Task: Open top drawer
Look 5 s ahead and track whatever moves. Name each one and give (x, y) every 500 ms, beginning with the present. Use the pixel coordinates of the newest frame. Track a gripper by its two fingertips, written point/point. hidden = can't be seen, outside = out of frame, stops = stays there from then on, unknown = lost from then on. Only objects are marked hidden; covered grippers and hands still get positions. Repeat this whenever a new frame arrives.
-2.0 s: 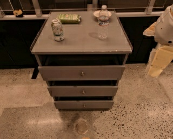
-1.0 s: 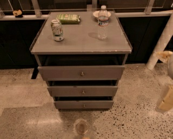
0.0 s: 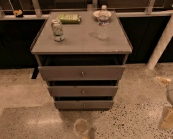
white robot gripper with tan fingers: (156, 77)/(163, 129) (144, 82)/(155, 131) (126, 89)/(140, 132) (113, 84)/(126, 122) (107, 79)/(118, 113) (102, 76)/(113, 108) (98, 69)/(109, 98) (99, 65)/(107, 94) (101, 61)/(107, 90) (102, 60)/(107, 87) (102, 60)/(106, 86)

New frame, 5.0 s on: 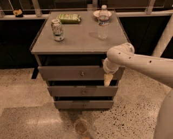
gray drawer with metal knob: (82, 63) (82, 63) (82, 63) (82, 63) (82, 64) (82, 64) (82, 65) (82, 66) (82, 66) stops
white robot gripper with tan fingers: (102, 60)/(106, 86) (104, 63)/(108, 89) (104, 64)/(107, 85) (105, 66)/(107, 80) (105, 68)/(106, 75) (105, 68)/(106, 76) (105, 69)/(106, 76) (106, 70)/(107, 77) (105, 71)/(107, 78) (105, 71)/(107, 79) (106, 72)/(107, 80)

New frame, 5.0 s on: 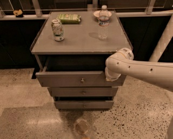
white robot gripper with tan fingers: (106, 72)/(107, 80) (106, 72)/(107, 80) (106, 73)/(108, 81) (106, 73)/(108, 81) (106, 73)/(108, 82) (106, 74)/(108, 82) (106, 74)/(108, 83) (106, 74)/(108, 83) (106, 74)/(108, 83) stops

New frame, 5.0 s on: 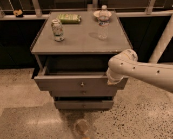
gray drawer with metal knob: (82, 70) (81, 71) (81, 71) (81, 72) (81, 72) (81, 72) (81, 72) (81, 73) (81, 74) stops
white robot gripper with tan fingers: (107, 75)/(108, 84) (106, 75)/(109, 85) (106, 76)/(109, 86) (106, 76)/(109, 87) (106, 76)/(109, 87) (106, 77)/(109, 88) (106, 77)/(109, 88) (107, 78)/(110, 89) (107, 79)/(110, 90) (107, 80)/(111, 91) (108, 80)/(111, 92)

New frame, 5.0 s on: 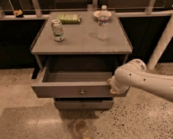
gray drawer with metal knob: (81, 75) (81, 76) (81, 76) (81, 76) (81, 76) (81, 77) (81, 77) (81, 78) (81, 79) stops
white robot gripper with tan fingers: (108, 80)/(111, 92) (108, 81)/(111, 93) (108, 82)/(111, 94) (108, 82)/(111, 94) (108, 83)/(112, 94) (108, 83)/(112, 95) (109, 84)/(112, 95) (109, 86)/(112, 97) (109, 86)/(113, 98) (110, 88)/(113, 99) (110, 88)/(113, 100)

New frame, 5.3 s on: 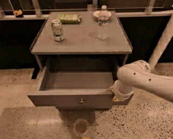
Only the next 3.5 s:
white robot gripper with tan fingers: (110, 89)/(114, 100) (110, 89)/(114, 101) (110, 90)/(114, 102) (110, 90)/(114, 103) (111, 91)/(114, 104) (111, 92)/(114, 104) (111, 92)/(114, 105) (110, 88)/(122, 117)

